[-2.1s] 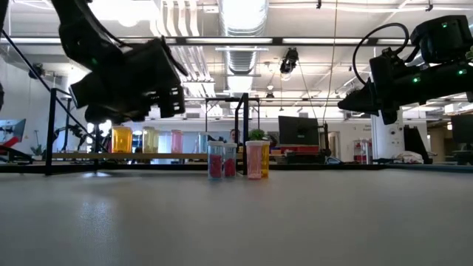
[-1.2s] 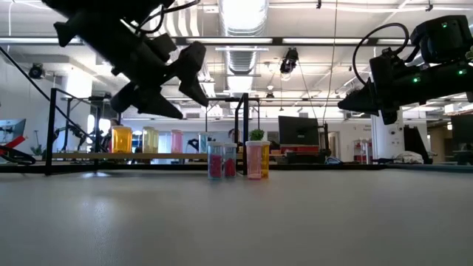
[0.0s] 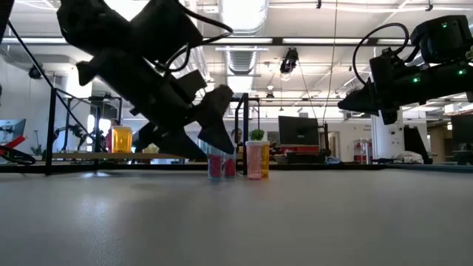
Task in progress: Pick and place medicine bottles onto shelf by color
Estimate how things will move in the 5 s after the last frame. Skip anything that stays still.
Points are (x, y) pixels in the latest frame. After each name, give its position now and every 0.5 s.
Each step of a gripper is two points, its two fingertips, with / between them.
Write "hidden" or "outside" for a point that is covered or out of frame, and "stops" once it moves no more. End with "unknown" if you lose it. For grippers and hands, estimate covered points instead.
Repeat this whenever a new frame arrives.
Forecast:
blue bottle with red pills: (215, 160) (214, 160) (213, 141) (212, 122) (209, 125) (207, 133) (204, 140) stops
robot's left gripper: (208, 157)/(232, 150) (208, 159)/(225, 157) (213, 158)/(220, 157) (207, 124)/(214, 124) (210, 123)/(216, 123) (201, 136)/(207, 136) (202, 138)/(209, 138) (201, 139)/(207, 139) (198, 140)/(210, 140) (198, 132)/(215, 131) (200, 118)/(217, 117)

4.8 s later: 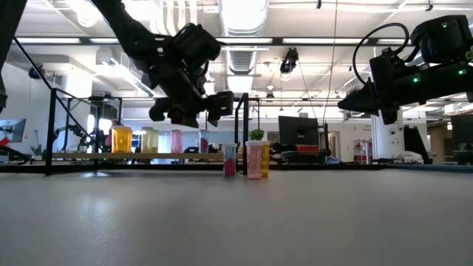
pink medicine bottle: (254, 160) (254, 160) (254, 160) (254, 160) (254, 160) (254, 160) (254, 159) (254, 152) (253, 142) (206, 120) (177, 128)
robot's left gripper: (199, 125)/(216, 124) (205, 110)/(222, 107) (233, 108)/(250, 97) (240, 134)/(257, 132) (239, 149)/(258, 150) (242, 148)/(260, 151) (250, 150)/(265, 153) (255, 150)/(262, 151) (256, 133)/(264, 133) (210, 101)/(218, 101) (177, 118)/(185, 119)

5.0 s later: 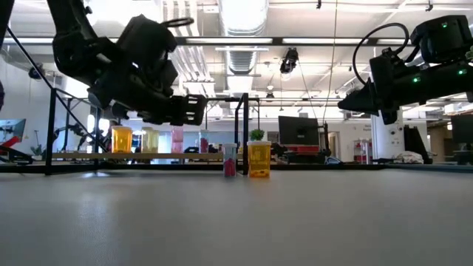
pink medicine bottle: (177, 128) (174, 134) (173, 138) (173, 140) (173, 140) (173, 140) (173, 140) hidden hidden hidden hidden
robot's left gripper: (177, 118)/(185, 119) (171, 126)/(179, 126) (170, 131)/(178, 131) (171, 133)/(178, 134) (169, 135)/(182, 136) (169, 116)/(184, 117) (204, 108)/(216, 103) (222, 124)/(235, 121) (222, 144)/(234, 145) (224, 155)/(237, 157) (227, 156)/(233, 156)

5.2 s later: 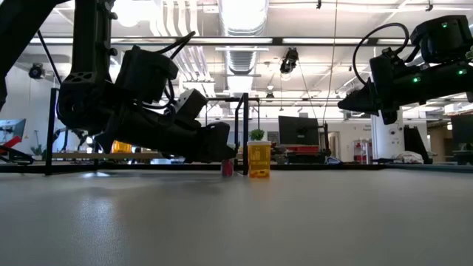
blue bottle with red pills: (228, 160) (217, 147) (207, 133) (202, 137) stops
robot's left gripper: (228, 156)/(232, 156) (214, 131)/(221, 131) (202, 125)/(209, 125) (199, 133)/(206, 133) (198, 137)/(206, 137) (204, 139)/(211, 139) (197, 139)/(204, 139) (198, 139)/(205, 139) (197, 140)/(211, 139) (197, 121)/(215, 118) (216, 110)/(232, 104)

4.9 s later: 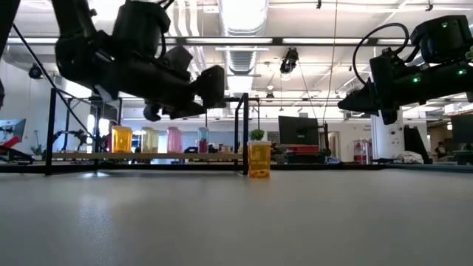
orange medicine bottle: (259, 160) (259, 160) (259, 160) (259, 160) (259, 160) (259, 160) (256, 158) (248, 153) (243, 154) (202, 133) (157, 123)
robot's left gripper: (206, 111)/(224, 106) (232, 117)/(245, 112) (226, 125)/(246, 121) (239, 138)/(262, 137) (245, 150)/(270, 149) (246, 152)/(271, 152) (250, 154)/(266, 154) (239, 143)/(253, 144) (234, 143)/(248, 144) (191, 122)/(207, 123) (145, 111)/(161, 113)

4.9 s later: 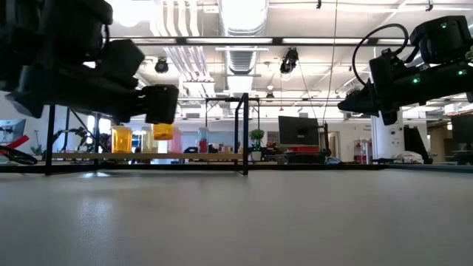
orange medicine bottle: (163, 122) (133, 126) (118, 123) (123, 126) (125, 133) (123, 138) (120, 139) (117, 139) stops
robot's left gripper: (151, 110)/(168, 112) (121, 114)/(137, 116) (107, 113)/(122, 114) (112, 115)/(128, 117) (115, 121)/(132, 125) (112, 127)/(129, 130) (111, 130)/(127, 133) (105, 132)/(122, 134) (100, 131)/(120, 132) (100, 130)/(128, 130) (104, 108)/(132, 111)

